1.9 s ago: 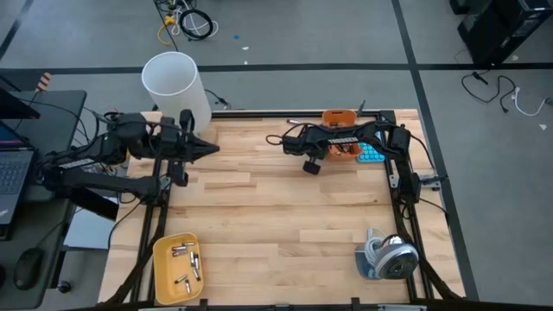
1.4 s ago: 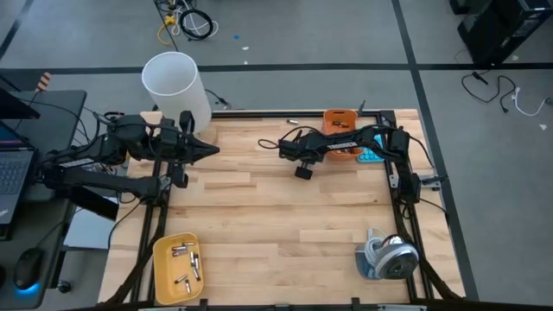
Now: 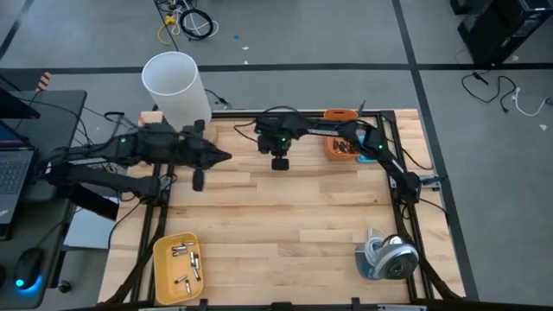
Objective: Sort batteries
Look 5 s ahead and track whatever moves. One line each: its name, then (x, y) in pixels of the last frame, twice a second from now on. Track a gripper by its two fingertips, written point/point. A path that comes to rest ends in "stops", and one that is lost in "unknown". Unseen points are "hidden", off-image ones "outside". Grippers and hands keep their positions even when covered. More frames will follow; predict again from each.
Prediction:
robot's left gripper: (231, 155)/(231, 155) (239, 165)/(239, 165) (252, 152)/(252, 152) (244, 138)/(247, 140) (246, 137)/(253, 142) (262, 136)/(269, 139) (257, 137)/(264, 141) (253, 140)/(257, 142) (258, 151)/(259, 151) (232, 205)/(232, 207) (185, 254)/(185, 255)
robot's right gripper: (275, 154)/(275, 154) (287, 149)/(287, 149) (289, 152)/(289, 152) (287, 153)/(287, 153) (287, 153)/(287, 153) (287, 153)/(287, 153) (286, 154)/(286, 154) (286, 154)/(286, 154) (289, 157)/(289, 157) (291, 153)/(291, 153) (287, 156)/(287, 156)

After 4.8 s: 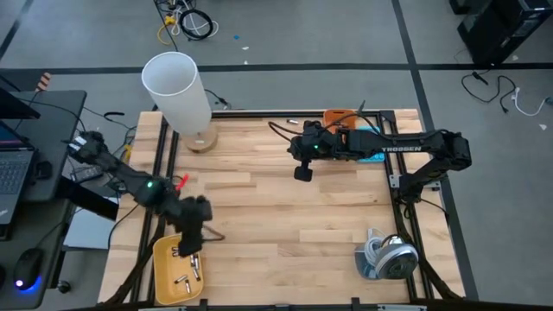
robot's left gripper: (202, 237)/(202, 239) (172, 265)/(173, 266) (162, 276)/(163, 277) (161, 275)/(164, 279) (163, 271)/(166, 276) (171, 269)/(173, 274) (186, 247)/(186, 252) (213, 199)/(213, 205) (215, 171)/(218, 176) (212, 166)/(216, 171) (212, 166)/(216, 170)
robot's right gripper: (288, 152)/(288, 152) (290, 159)/(290, 159) (288, 164)/(288, 164) (287, 166)/(287, 166) (286, 166)/(286, 166) (289, 144)/(289, 144) (284, 123)/(284, 123) (280, 119)/(280, 119) (285, 118)/(285, 118) (286, 118)/(286, 118) (290, 113)/(290, 113)

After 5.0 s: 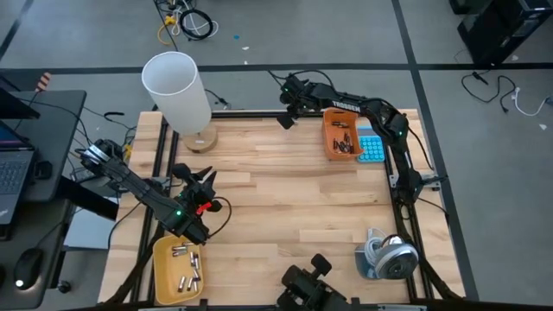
silver battery: (292, 122) hidden hidden hidden hidden hidden hidden hidden hidden (228, 210) (225, 208)
robot's left gripper: (212, 166)/(216, 170) (213, 166)/(216, 171) (213, 166)/(217, 171) (213, 166)/(216, 171) (213, 167)/(216, 172) (213, 168)/(216, 173) (214, 170)/(217, 174) (214, 170)/(218, 175) (216, 164)/(220, 168) (215, 179)/(216, 183) (217, 207)/(219, 214)
robot's right gripper: (290, 113)/(290, 113) (290, 121)/(290, 121) (289, 122)/(289, 122) (285, 136)/(285, 136) (292, 159)/(291, 157) (296, 181)/(295, 171) (296, 180)/(296, 178) (292, 179)/(292, 177) (248, 198)/(248, 196) (224, 213)/(224, 212) (223, 207)/(223, 205)

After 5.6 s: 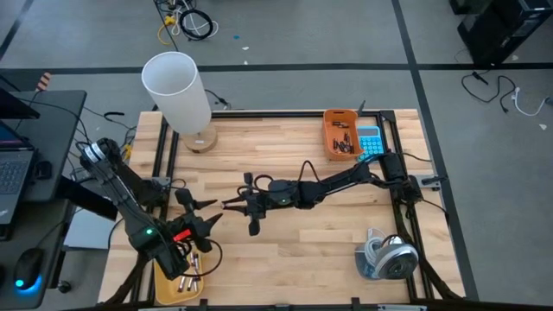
robot's left gripper: (217, 200)/(222, 212) (219, 196)/(224, 207) (224, 193)/(229, 205) (226, 196)/(228, 203) (226, 198)/(227, 200) (213, 227)/(213, 230) (187, 268)/(187, 270) (178, 269)/(178, 273) (177, 267)/(177, 273) (193, 235)/(193, 241) (225, 193)/(225, 199)
robot's right gripper: (223, 207)/(223, 205) (223, 205)/(223, 203) (223, 203)/(223, 201) (223, 203)/(223, 201) (223, 205)/(223, 198) (230, 198)/(230, 189) (231, 193)/(232, 185) (230, 194)/(231, 185) (232, 193)/(233, 185) (260, 175)/(261, 167) (304, 173)/(305, 165)

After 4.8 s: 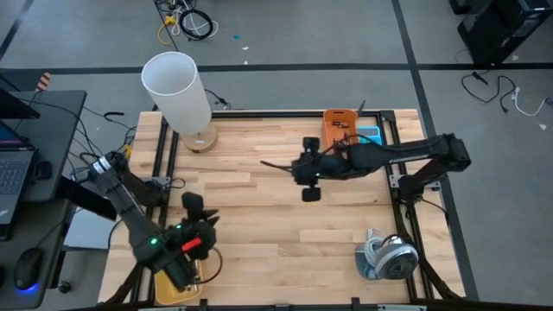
robot's left gripper: (217, 210)/(218, 216) (224, 175)/(225, 181) (239, 184)/(240, 190) (239, 180)/(240, 186) (240, 180)/(241, 186) (241, 180)/(242, 186) (241, 181)/(242, 187) (241, 184)/(242, 190) (242, 184)/(242, 190) (242, 184)/(243, 191) (254, 198)/(255, 204)
robot's right gripper: (290, 172)/(290, 164) (321, 169)/(324, 162) (325, 163)/(327, 160) (323, 157)/(323, 157) (329, 146)/(329, 146) (322, 160)/(322, 160) (330, 181)/(330, 181) (332, 193)/(332, 185) (334, 198)/(334, 190) (333, 195)/(333, 194) (299, 200)/(299, 199)

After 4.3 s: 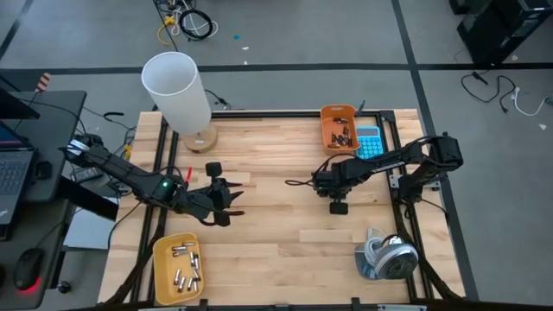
silver battery: hidden hidden (276, 198) (275, 196) (274, 194) (274, 194) (266, 200) (255, 208) hidden hidden hidden
robot's left gripper: (242, 184)/(243, 190) (247, 191)/(247, 197) (260, 197)/(261, 203) (269, 192)/(270, 198) (274, 189)/(275, 196) (274, 189)/(275, 195) (273, 191)/(273, 191) (248, 209)/(249, 210) (198, 252)/(198, 253) (181, 267)/(181, 268) (180, 259)/(181, 267)
robot's right gripper: (333, 195)/(333, 193) (321, 194)/(321, 193) (278, 199)/(278, 199) (275, 196)/(275, 196) (274, 195)/(274, 195) (274, 195)/(274, 194) (275, 195)/(274, 191) (283, 191)/(283, 186) stops

